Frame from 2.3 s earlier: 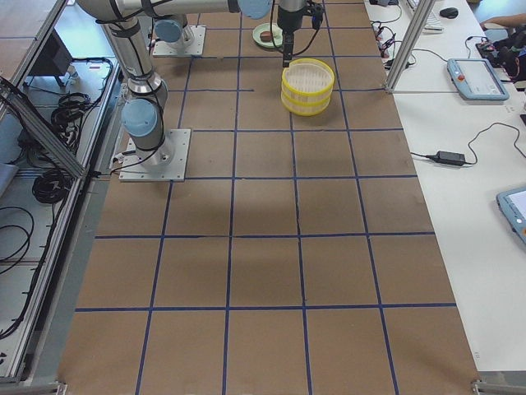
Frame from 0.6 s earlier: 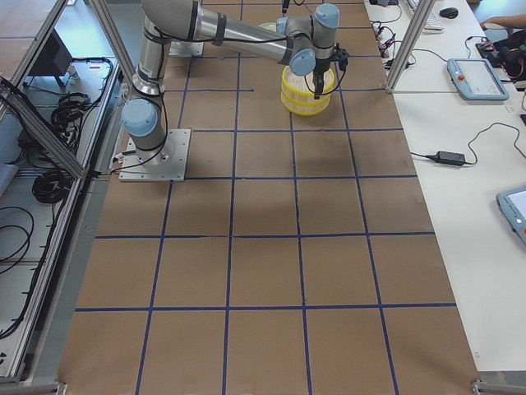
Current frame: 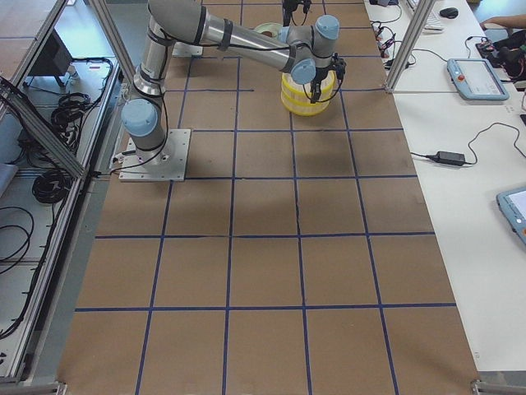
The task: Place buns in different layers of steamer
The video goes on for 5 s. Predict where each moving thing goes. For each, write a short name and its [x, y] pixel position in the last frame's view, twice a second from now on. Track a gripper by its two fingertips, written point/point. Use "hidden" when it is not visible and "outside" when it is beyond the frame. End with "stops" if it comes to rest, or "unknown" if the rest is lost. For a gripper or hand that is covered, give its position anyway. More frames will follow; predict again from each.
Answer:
yellow top steamer layer: [308, 81] [308, 78] [312, 82] [317, 90] [317, 108] [317, 118] [316, 120] [315, 121] [314, 107] [313, 92] [312, 77]
white bun: [277, 33] hidden hidden [278, 31] [286, 22] [289, 17] hidden hidden hidden hidden hidden
robot's left gripper: [284, 20]/[283, 31] [279, 23]/[279, 34] [276, 20]/[276, 32] [275, 24]/[275, 31] [281, 23]/[281, 24] [300, 15]/[300, 16] [315, 42]/[315, 43] [316, 67]/[316, 67] [311, 69]/[314, 73] [311, 45]/[311, 53] [291, 32]/[291, 42]
robot's right gripper: [312, 92]/[313, 102] [309, 96]/[310, 97] [313, 91]/[313, 92] [321, 107]/[321, 109] [325, 123]/[325, 124] [325, 135]/[326, 137] [323, 137]/[324, 138] [323, 136]/[323, 138] [323, 135]/[323, 136] [321, 113]/[321, 114] [312, 94]/[312, 95]

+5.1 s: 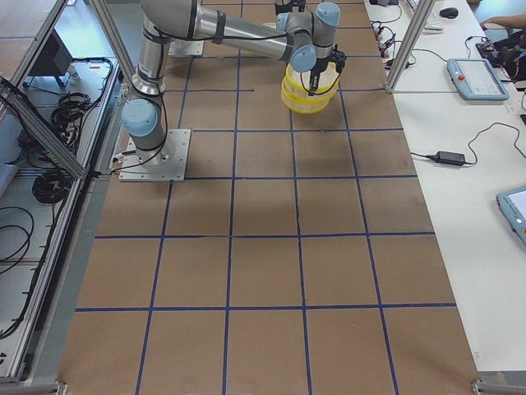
brown bun: hidden hidden hidden hidden hidden hidden hidden hidden [311, 46] [315, 59] [318, 69]
robot's left gripper: [287, 31]/[287, 42] [271, 27]/[269, 40] [267, 25]/[265, 37] [267, 28]/[265, 37] [271, 29]/[271, 31] [286, 17]/[285, 18] [295, 13]/[295, 14] [299, 21]/[299, 21] [311, 41]/[311, 41] [319, 56]/[320, 57] [315, 45]/[319, 48]
robot's right gripper: [311, 93]/[311, 95] [309, 92]/[309, 93] [309, 93]/[308, 95] [308, 93]/[307, 95] [307, 93]/[307, 94] [306, 93]/[305, 94] [308, 86]/[308, 95] [304, 71]/[306, 87] [284, 56]/[286, 72] stops

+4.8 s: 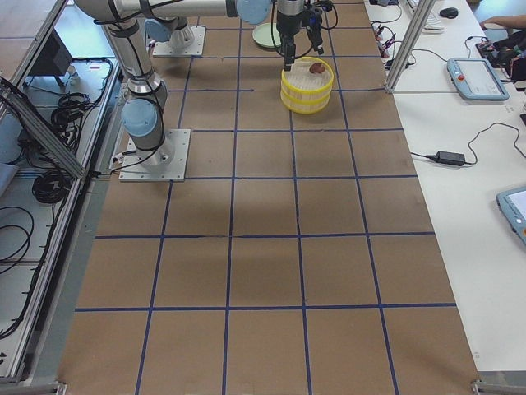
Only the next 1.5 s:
robot's left gripper: [318, 51]/[322, 54] [307, 29]/[310, 35] outside outside

